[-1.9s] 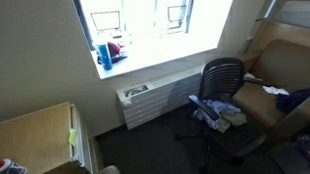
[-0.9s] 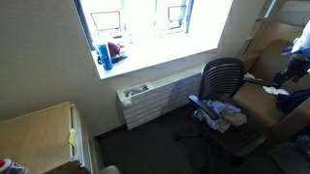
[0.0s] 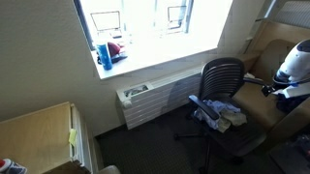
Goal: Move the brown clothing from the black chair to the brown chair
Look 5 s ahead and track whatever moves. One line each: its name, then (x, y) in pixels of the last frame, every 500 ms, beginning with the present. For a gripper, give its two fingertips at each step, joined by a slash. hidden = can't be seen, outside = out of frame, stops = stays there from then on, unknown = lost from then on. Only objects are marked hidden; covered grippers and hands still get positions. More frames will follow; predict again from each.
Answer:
gripper: (283, 91)/(266, 95) (253, 109)/(238, 109) (252, 104)/(237, 103) (241, 116)/(228, 113) (240, 117)/(227, 114) (247, 125)/(234, 124) (244, 126)/(236, 125) (234, 111)/(233, 111) (234, 82)/(233, 82) (239, 105)/(231, 103) (242, 114)/(230, 112)

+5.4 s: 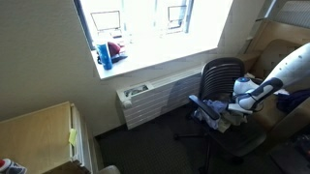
gripper: (243, 116)/(230, 114) (245, 104)/(231, 102) (256, 112)/(240, 111) (246, 118)/(232, 116) (243, 122)/(230, 120) (240, 121)/(232, 120) (235, 121)/(235, 120) (227, 99)/(227, 99) (234, 67)/(234, 67) (238, 69)/(235, 67) (235, 93)/(226, 89)

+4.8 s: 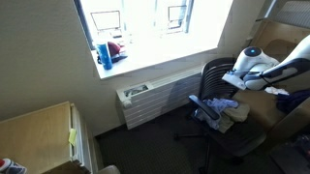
gripper: (236, 85)/(229, 82) (234, 103)/(223, 98) (241, 106)/(229, 103) (250, 110)/(237, 107) (243, 116)/(231, 111) (240, 115)/(232, 112) (238, 116)/(236, 115) (237, 107)/(236, 107) (236, 102)/(232, 100) (247, 112)/(236, 109) (246, 115)/(234, 111)

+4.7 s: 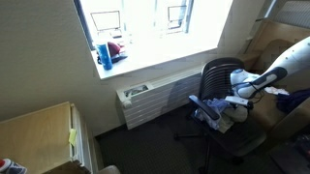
khaki brown clothing: (233, 116) (233, 116) (232, 116) (232, 116) (234, 111) (240, 99) (254, 79) (273, 51) (284, 69) (294, 86) (298, 93)
light blue shirt: (214, 111) (214, 111) (214, 111) (214, 111) (217, 109) (222, 104) (221, 101) (221, 104) stops
gripper: (248, 112)/(235, 109) (246, 117)/(233, 114) (244, 118)/(234, 115) (240, 117)/(237, 116) (237, 103)/(237, 103) (242, 74)/(242, 74) (263, 45)/(263, 45) outside outside outside outside

